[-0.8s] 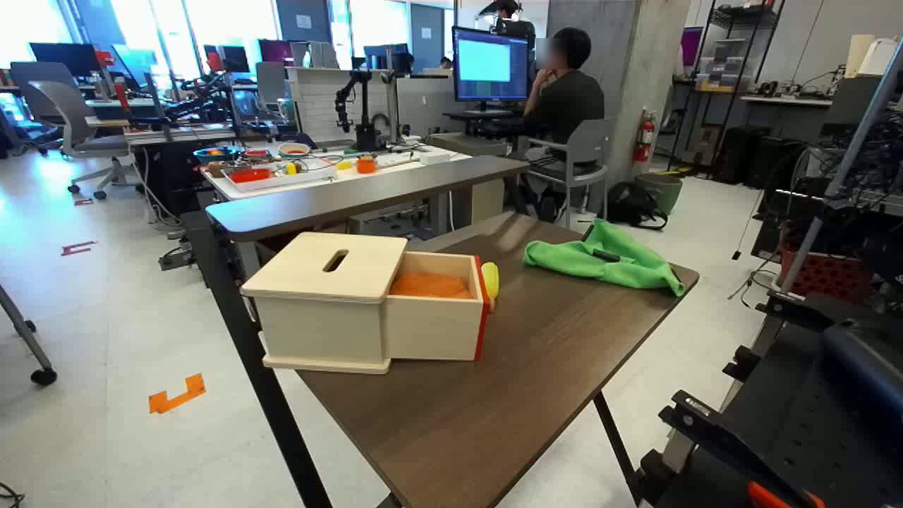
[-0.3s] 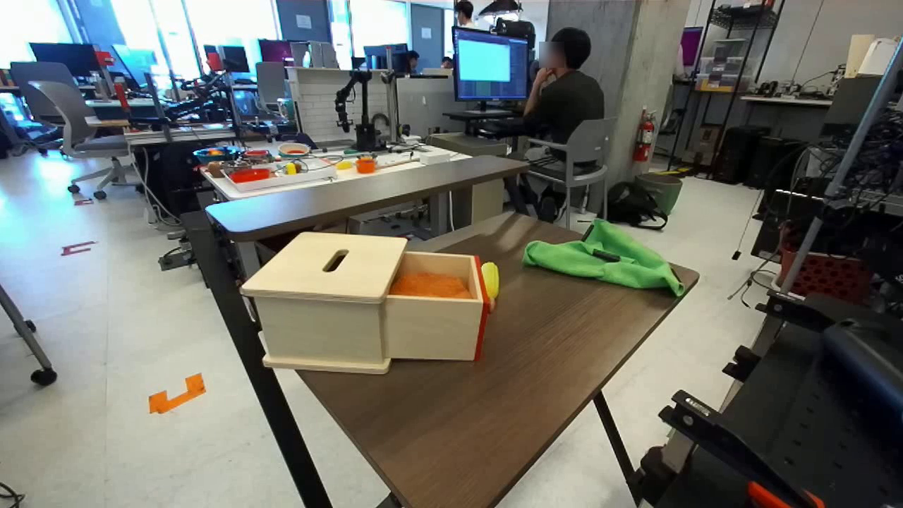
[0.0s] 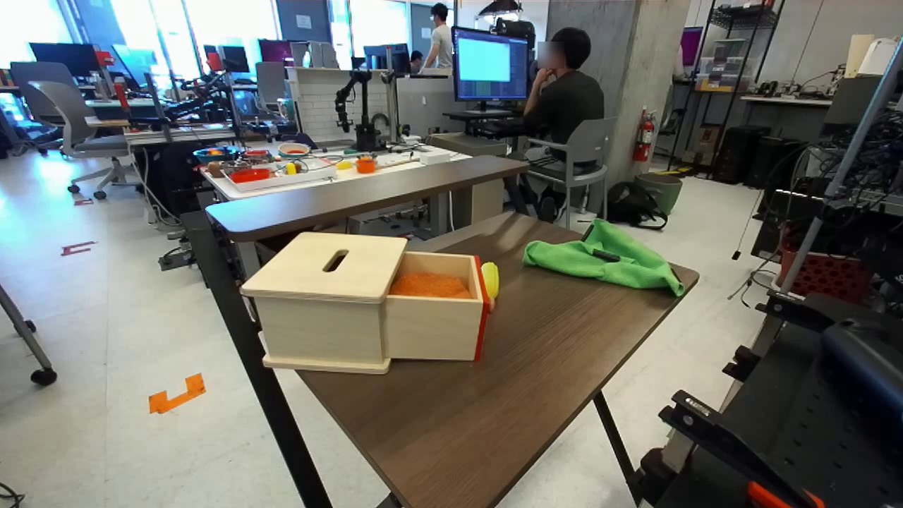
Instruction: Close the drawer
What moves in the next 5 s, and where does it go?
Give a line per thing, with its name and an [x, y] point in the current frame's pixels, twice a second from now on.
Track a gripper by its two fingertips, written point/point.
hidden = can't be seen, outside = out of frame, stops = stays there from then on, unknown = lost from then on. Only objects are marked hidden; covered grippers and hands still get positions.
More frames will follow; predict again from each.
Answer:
gripper: outside outside [598, 60]/[607, 26] [596, 70]/[609, 39] [582, 134]/[586, 136] [567, 200]/[578, 222] [563, 231]/[578, 262] [524, 259]/[528, 297] [507, 283]/[504, 324] [491, 286]/[481, 326] [485, 295]/[475, 335]

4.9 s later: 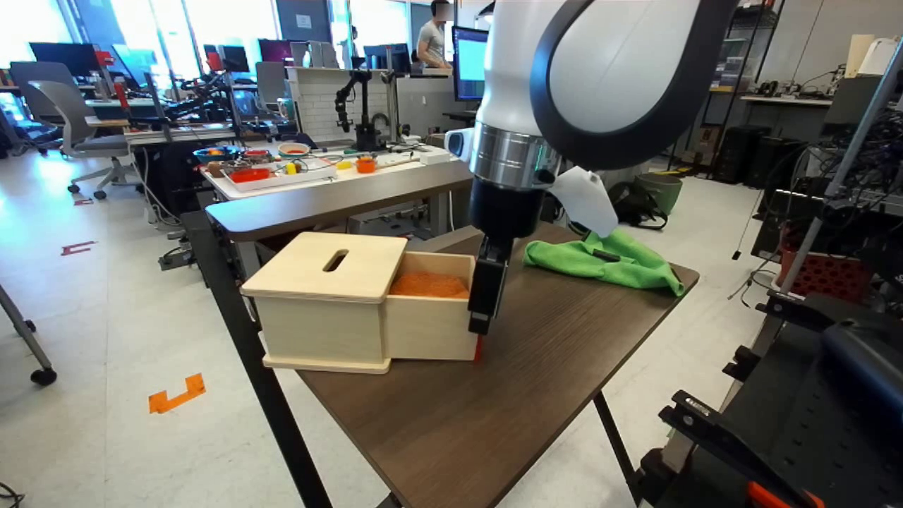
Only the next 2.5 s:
wooden drawer with red front: [429, 306] [410, 306] [390, 305] [369, 305] [347, 305] [342, 305]
gripper: [488, 290]/[478, 330] [476, 302]/[466, 345] [452, 287]/[440, 328] [431, 281]/[415, 321] [405, 283]/[383, 321] [426, 298]/[413, 336]

